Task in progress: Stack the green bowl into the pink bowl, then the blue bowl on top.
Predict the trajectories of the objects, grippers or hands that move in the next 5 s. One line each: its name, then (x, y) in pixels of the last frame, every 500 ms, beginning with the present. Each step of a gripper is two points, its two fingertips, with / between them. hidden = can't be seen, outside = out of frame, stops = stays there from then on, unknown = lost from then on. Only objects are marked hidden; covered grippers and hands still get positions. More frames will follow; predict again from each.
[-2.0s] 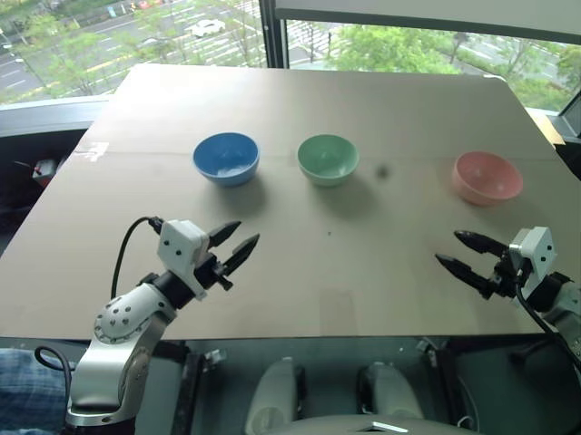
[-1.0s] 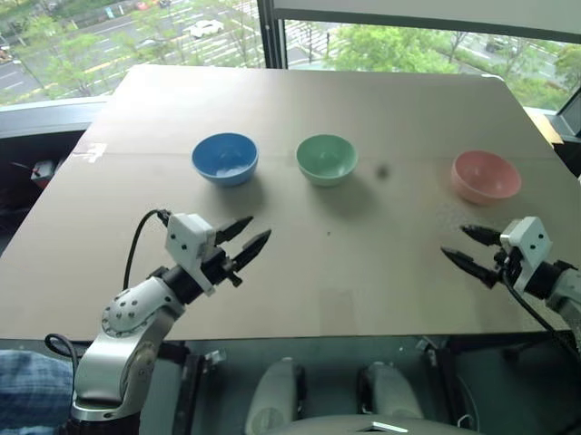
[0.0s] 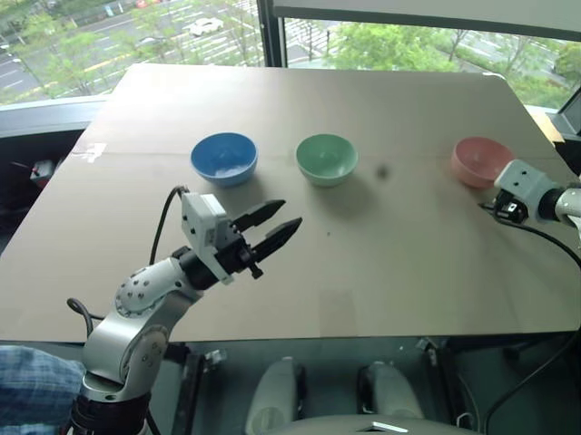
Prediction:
pink bowl: (483, 163) (480, 162) (477, 158) (460, 162) (378, 213) (341, 222) (341, 226) (340, 226) (339, 227) (338, 241) (341, 240)
green bowl: (326, 160) (325, 160) (321, 160) (320, 160) (321, 160) (323, 160) (322, 160) (317, 160) (314, 159) (315, 154) (320, 162)
blue bowl: (224, 160) (222, 160) (218, 161) (217, 161) (219, 160) (221, 160) (220, 160) (214, 160) (211, 161) (205, 162) (210, 161)
left gripper: (286, 200)/(302, 217) (289, 200)/(305, 217) (290, 199)/(307, 217) (287, 200)/(305, 219) (281, 199)/(298, 218) (281, 199)/(299, 218) (281, 198)/(298, 217) (243, 182)/(263, 198) (201, 189)/(223, 202) (191, 193)/(214, 205) (211, 181)/(233, 196)
right gripper: (496, 182)/(478, 204) (484, 176)/(470, 194) (465, 174)/(454, 188) (446, 183)/(439, 195) (385, 237)/(381, 248) (342, 235)/(346, 256) (337, 190)/(341, 242) (320, 156)/(306, 178) (306, 172)/(296, 191) (302, 176)/(296, 184) (319, 190)/(313, 203)

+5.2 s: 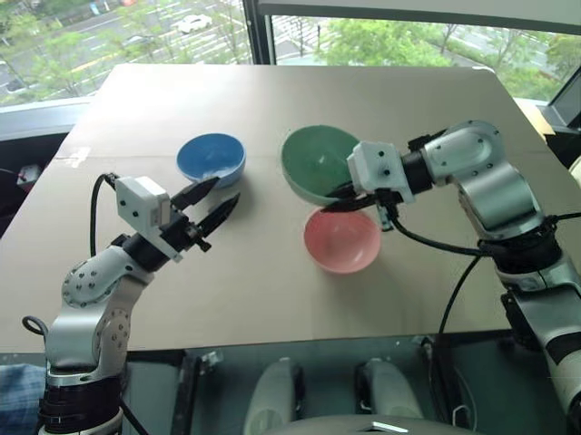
pink bowl: (342, 239) (345, 240) (352, 240) stops
green bowl: (322, 165) (340, 213) (354, 234) stops
blue bowl: (212, 160) (217, 159) (224, 158) (224, 158) (224, 158) (224, 158) (223, 155) (234, 141) (307, 131) (359, 183) (353, 225)
left gripper: (220, 177)/(241, 192) (235, 172)/(253, 188) (224, 166)/(242, 183) (223, 162)/(241, 179) (230, 163)/(246, 181) (236, 165)/(249, 182) (236, 169)/(247, 180) (251, 159)/(261, 167) (311, 158)/(318, 167) (351, 207)/(351, 222) (360, 214)/(340, 252)
right gripper: (325, 196)/(320, 210) (353, 222)/(351, 242) (393, 184)/(389, 217) (428, 181)/(421, 213) (443, 181)/(435, 212) (456, 180)/(446, 212) (457, 181)/(447, 213) (460, 189)/(450, 220) (478, 192)/(468, 224) (493, 198)/(481, 235) (502, 192)/(488, 229)

